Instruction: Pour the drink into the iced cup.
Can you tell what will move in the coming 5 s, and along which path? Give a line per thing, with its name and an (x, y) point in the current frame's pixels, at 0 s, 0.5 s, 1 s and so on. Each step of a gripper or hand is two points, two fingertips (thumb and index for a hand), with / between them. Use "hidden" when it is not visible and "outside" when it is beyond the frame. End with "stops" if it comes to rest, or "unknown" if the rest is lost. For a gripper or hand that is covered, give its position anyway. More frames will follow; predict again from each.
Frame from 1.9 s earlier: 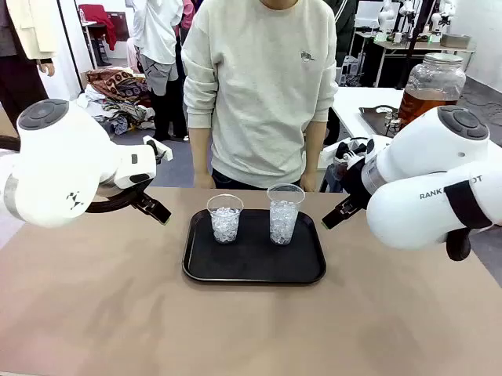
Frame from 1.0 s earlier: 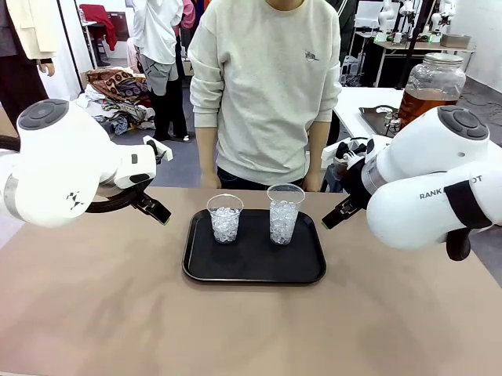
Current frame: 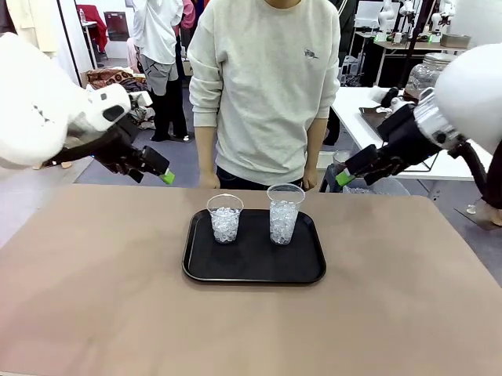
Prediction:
hand on the left: (219, 189)/(212, 197) (217, 190)/(210, 198) (209, 190)/(202, 199) (206, 190)/(199, 199) (205, 190)/(198, 199) (205, 190)/(198, 198) (207, 185)/(201, 194) (201, 178)/(196, 188) (224, 155)/(231, 164) (255, 141)/(271, 152) (269, 156)/(281, 176)
robot's left gripper: (171, 181)/(143, 178) (160, 177)/(137, 185) (161, 177)/(137, 183) (156, 171)/(132, 186) (149, 162)/(131, 190) (146, 158)/(135, 188) (145, 163)/(137, 192) stops
robot's right gripper: (365, 183)/(338, 182) (372, 191)/(351, 179) (374, 193)/(352, 182) (374, 194)/(353, 171) (380, 191)/(367, 157) (381, 195)/(371, 158) (378, 192)/(372, 155) stops

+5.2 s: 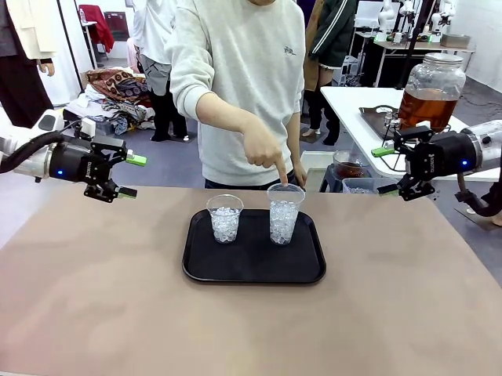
hand on the right: (296, 180)/(302, 188) (297, 181)/(303, 189) (300, 183)/(303, 190) (304, 185)/(307, 192) (306, 186)/(309, 193) stops
robot's right gripper: (378, 192)/(372, 155) (378, 192)/(372, 155) (374, 190)/(371, 158) (369, 193)/(373, 177) (370, 194)/(373, 179) (356, 186)/(363, 182) (335, 188)/(341, 200) (331, 188)/(335, 202) (331, 188)/(335, 202) (323, 197)/(329, 218) (313, 199)/(320, 221)

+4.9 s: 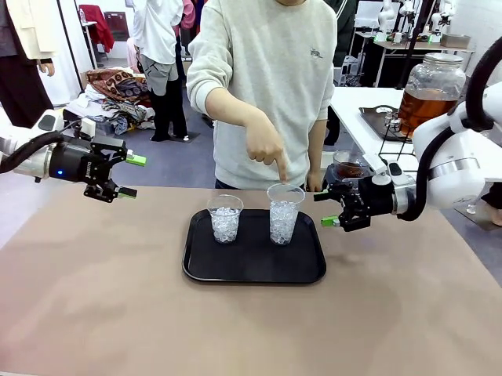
hand on the left: (275, 160)/(285, 183) (249, 151)/(256, 164) (221, 166)/(218, 172) (218, 178)/(214, 185) (216, 184)/(212, 191) stops
robot's right gripper: (314, 199)/(321, 222) (312, 199)/(319, 221) (309, 203)/(316, 224) (303, 206)/(309, 226) (300, 204)/(305, 223) (294, 205)/(298, 224) (290, 206)/(294, 225) (282, 207)/(286, 226) (277, 206)/(280, 224) (274, 206)/(276, 224) (270, 208)/(272, 221)

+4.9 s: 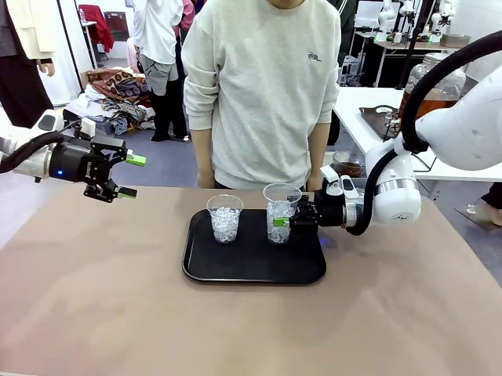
tall clear plastic cup with ice: (280, 212) (284, 206) (287, 180) (287, 172) stops
hand on the left: (214, 187)/(209, 194) (216, 187)/(211, 194) (217, 186)/(212, 193) (216, 186)/(211, 193) (215, 186)/(210, 193) (213, 186)/(208, 193) (208, 186)/(203, 193) (201, 186)/(196, 194) (201, 186)/(196, 194) (201, 186)/(196, 194) (205, 186)/(200, 194)
hand on the right: (307, 190)/(311, 198) (307, 190)/(312, 198) (313, 189)/(318, 196) (313, 185)/(318, 192) (303, 163)/(306, 169) (273, 122)/(294, 118) (265, 152)/(304, 147) stops
robot's right gripper: (270, 208)/(272, 221) (273, 201)/(275, 214) (275, 176)/(279, 188) (274, 167)/(279, 178) stops

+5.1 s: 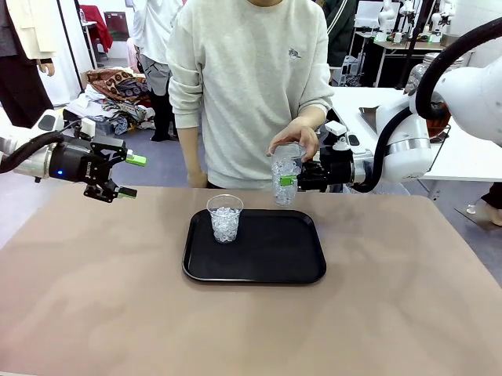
tall clear plastic cup with ice: (287, 172) (282, 172) (283, 171) (286, 170) (288, 171) (289, 170) (291, 169) (298, 165) (300, 146) (321, 135) (347, 141)
hand on the left: (206, 186)/(202, 194) (208, 186)/(203, 194) (207, 186)/(203, 194) (208, 187)/(203, 195) (209, 187)/(204, 195) (211, 187)/(206, 195) (213, 187)/(209, 195) (217, 186)/(212, 194) (280, 154)/(278, 160) (336, 118)/(338, 128) (366, 114)/(369, 115)
hand on the right: (267, 154)/(303, 145) (264, 151)/(297, 144) (264, 148)/(300, 150) (268, 148)/(302, 153) (271, 148)/(304, 153) (274, 147)/(306, 152) (278, 146)/(308, 152) (285, 144)/(315, 152) (289, 127)/(320, 132) (310, 114)/(342, 112) (342, 128)/(360, 122)
robot's right gripper: (275, 169)/(279, 180) (279, 167)/(285, 181) (299, 166)/(304, 179) (322, 176)/(327, 190) (328, 191)/(337, 210) (331, 195)/(340, 214) stops

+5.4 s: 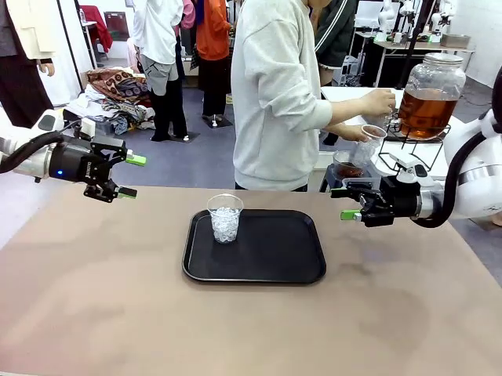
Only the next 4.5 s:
hand on the right: (367, 139)/(375, 130) (371, 135)/(378, 127) (373, 133)/(381, 125) stops

